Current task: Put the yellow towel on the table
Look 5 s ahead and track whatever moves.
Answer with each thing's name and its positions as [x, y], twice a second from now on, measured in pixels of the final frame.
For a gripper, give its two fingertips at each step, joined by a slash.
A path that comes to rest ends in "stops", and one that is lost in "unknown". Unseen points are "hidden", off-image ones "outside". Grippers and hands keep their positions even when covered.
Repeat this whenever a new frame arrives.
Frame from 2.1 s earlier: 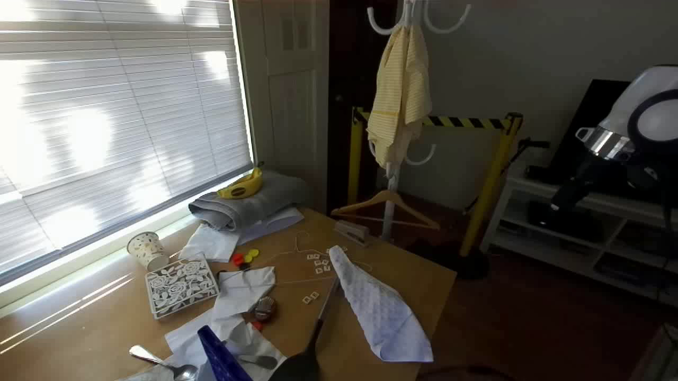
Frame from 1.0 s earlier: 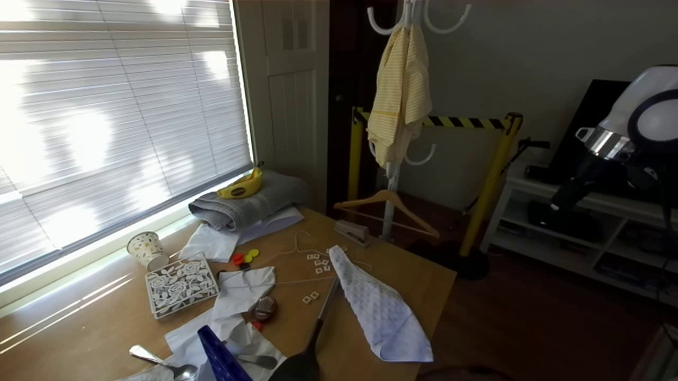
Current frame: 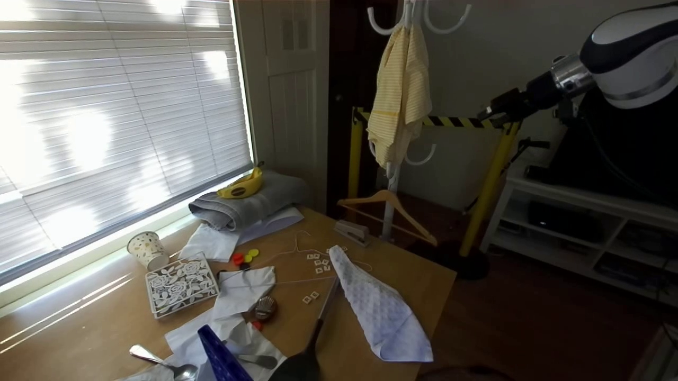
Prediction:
yellow towel: [399, 97] [399, 97] [399, 97] [399, 97] [399, 97] [399, 97] [399, 97] [399, 97] [400, 97] [404, 92] [419, 73]
gripper: [494, 126]/[480, 120] [482, 120]/[469, 113] [478, 106]/[466, 100] [466, 91]/[465, 90] [459, 91]/[456, 91] [454, 84]/[450, 81] [447, 91]/[444, 88] [434, 101]/[431, 99] [429, 100]/[428, 99] [431, 81]/[431, 81] outside

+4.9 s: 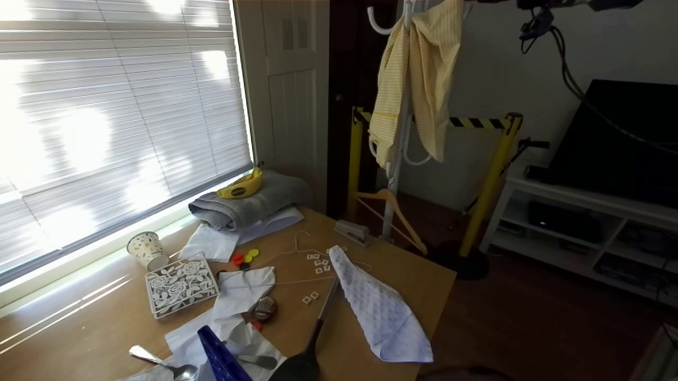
yellow towel: [417, 74] [433, 64] [439, 59] [429, 60] [411, 58] [386, 81] [397, 93] [398, 94] [394, 103] [393, 146] [387, 179]
gripper: outside outside outside outside outside outside outside outside outside outside [391, 42]/[392, 42]

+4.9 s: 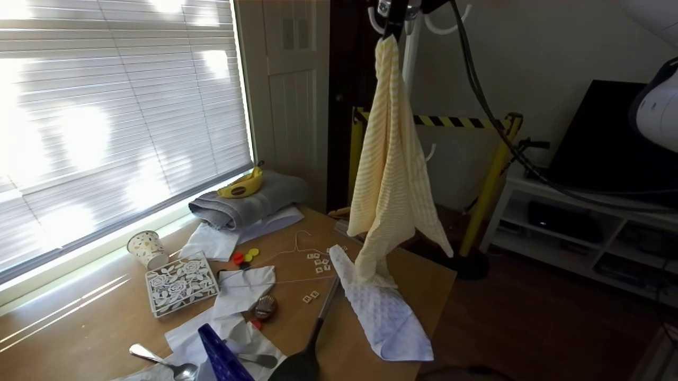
yellow towel: [392, 178] [375, 183] [370, 192] [364, 202] [368, 219] [373, 230] [371, 242] [370, 254] [365, 278] stops
gripper: [391, 37]/[392, 37] [382, 46]/[383, 46] [367, 73]/[368, 73] [351, 88]/[351, 88] [354, 127]/[355, 127] [364, 145]/[364, 145] [355, 158]/[355, 159] [357, 198]/[359, 199] [363, 182]/[378, 185] [408, 137]/[428, 138] [421, 136]/[435, 136]

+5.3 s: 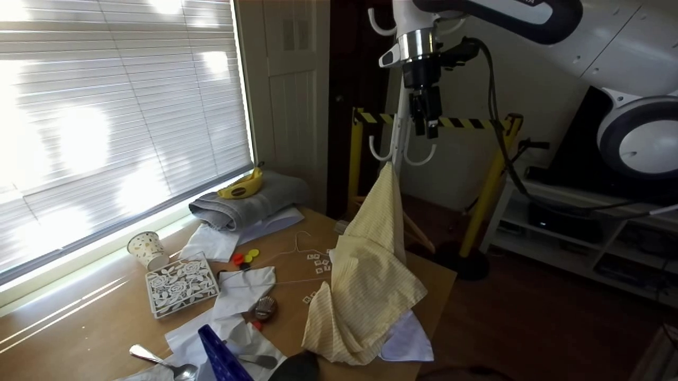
yellow towel: [364, 282] [364, 282] [364, 282] [364, 282] [364, 282] [364, 282] [365, 281] [365, 279] [366, 277] [366, 268] [361, 254]
white textured cloth: [381, 310] [381, 310] [381, 310] [381, 310] [381, 310] [381, 310] [382, 310] [382, 308] [383, 307] [385, 301] [388, 291]
gripper: [422, 135]/[433, 138] [414, 149]/[413, 163] [430, 149]/[422, 167] [429, 149]/[422, 168] [425, 153]/[410, 170] [410, 165]/[387, 178] [403, 171]/[378, 178] [402, 176]/[384, 179] [394, 178]/[389, 178] [377, 150]/[377, 150] [342, 142]/[342, 142]

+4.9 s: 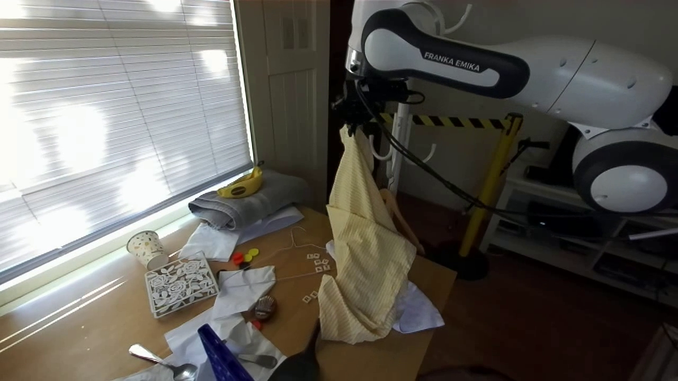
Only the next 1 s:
yellow towel: [363, 252] [356, 261] [350, 270]
gripper: [353, 134]/[353, 134] [321, 172]/[318, 172] [354, 176]/[339, 180]

